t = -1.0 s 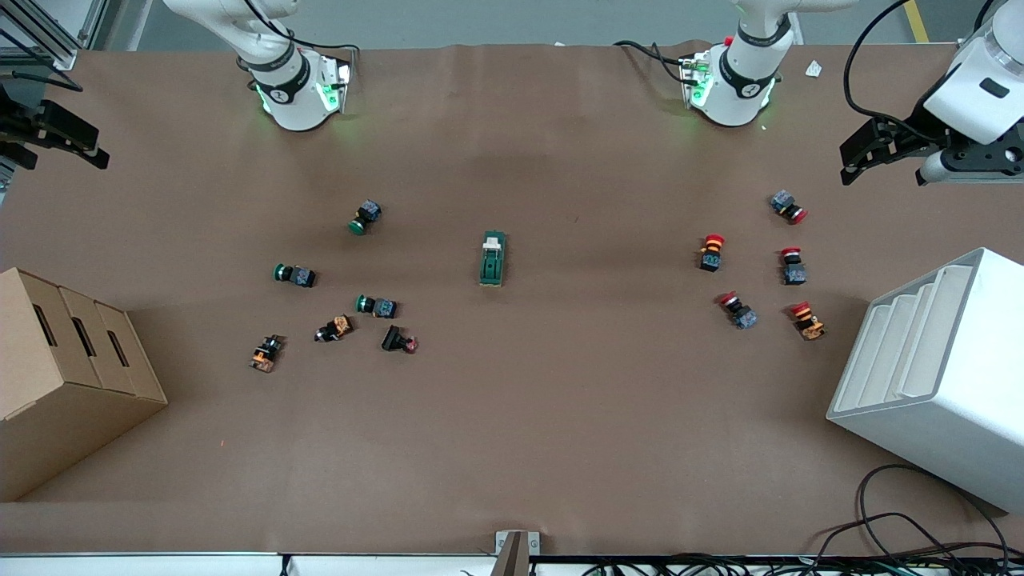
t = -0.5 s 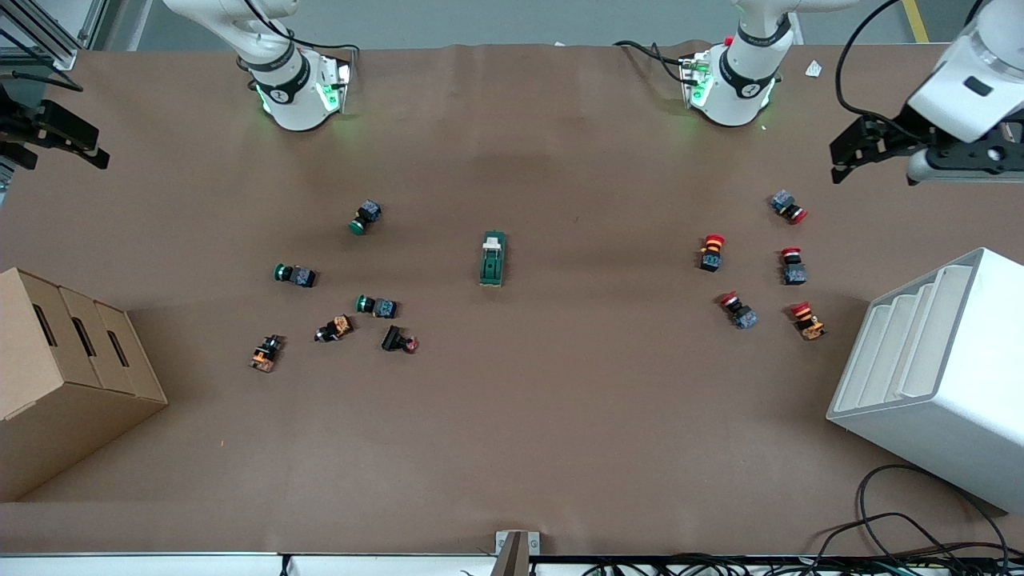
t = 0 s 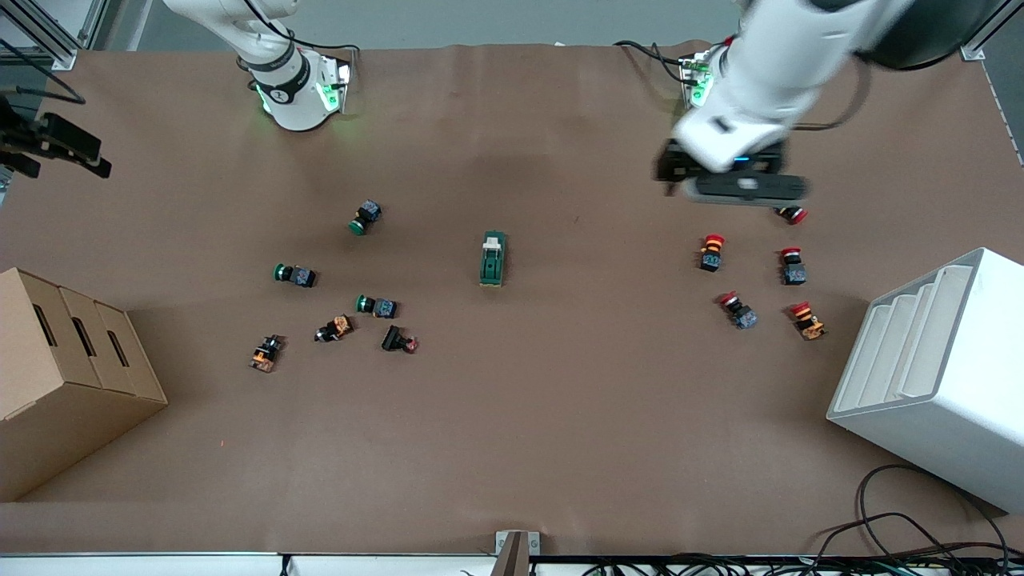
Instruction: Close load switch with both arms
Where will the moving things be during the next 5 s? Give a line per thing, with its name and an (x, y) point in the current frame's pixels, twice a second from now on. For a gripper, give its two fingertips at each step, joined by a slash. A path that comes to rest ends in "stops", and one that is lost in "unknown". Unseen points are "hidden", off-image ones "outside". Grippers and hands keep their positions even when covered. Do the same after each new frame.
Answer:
robot's left gripper: (666, 191)/(728, 195) (527, 183)/(579, 179) (467, 187)/(509, 178) (474, 195)/(513, 187) (475, 212)/(513, 211) (479, 223)/(517, 224) (482, 231)/(520, 232) stops
robot's right gripper: (43, 174)/(109, 174) (75, 217)/(136, 223) (246, 216)/(285, 247) (386, 228)/(414, 260) (444, 235)/(471, 265) (484, 228)/(510, 254) (488, 238)/(513, 264) (492, 240)/(514, 268) (495, 256)/(516, 287) (496, 265)/(517, 296) (494, 271)/(512, 305)

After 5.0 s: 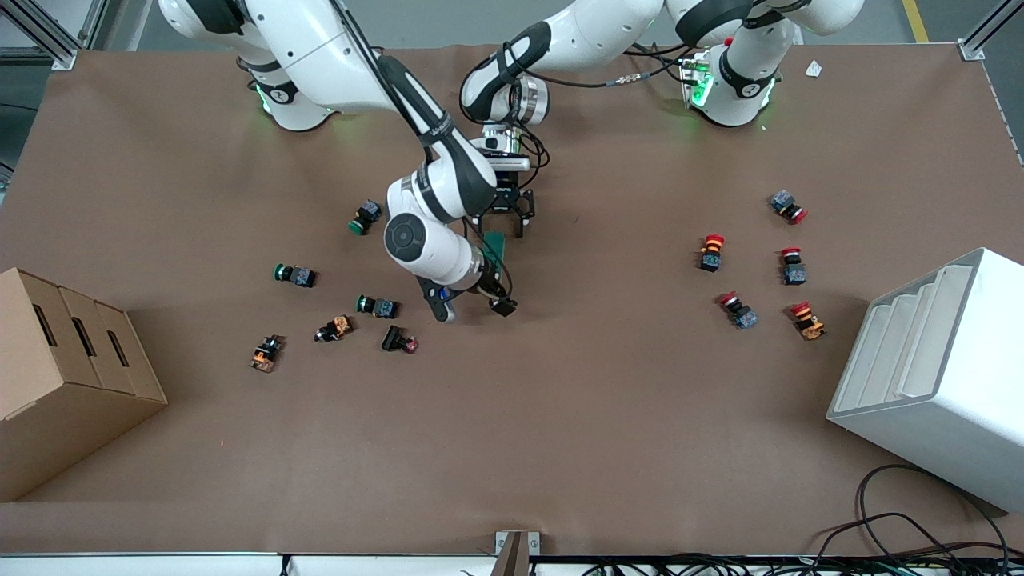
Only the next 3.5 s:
robot's left gripper: (481, 237)/(519, 238) (481, 237)/(520, 238) (481, 237)/(519, 237) (471, 221)/(511, 215) (483, 226)/(531, 212) (566, 268)/(626, 256) (689, 265)/(758, 262) (838, 221)/(913, 229)
robot's right gripper: (494, 271)/(513, 304) (492, 273)/(508, 309) (451, 304)/(469, 344) (350, 322)/(385, 349) (155, 288)/(206, 299) (53, 269)/(113, 274) (21, 259)/(87, 265) (28, 214)/(95, 218)

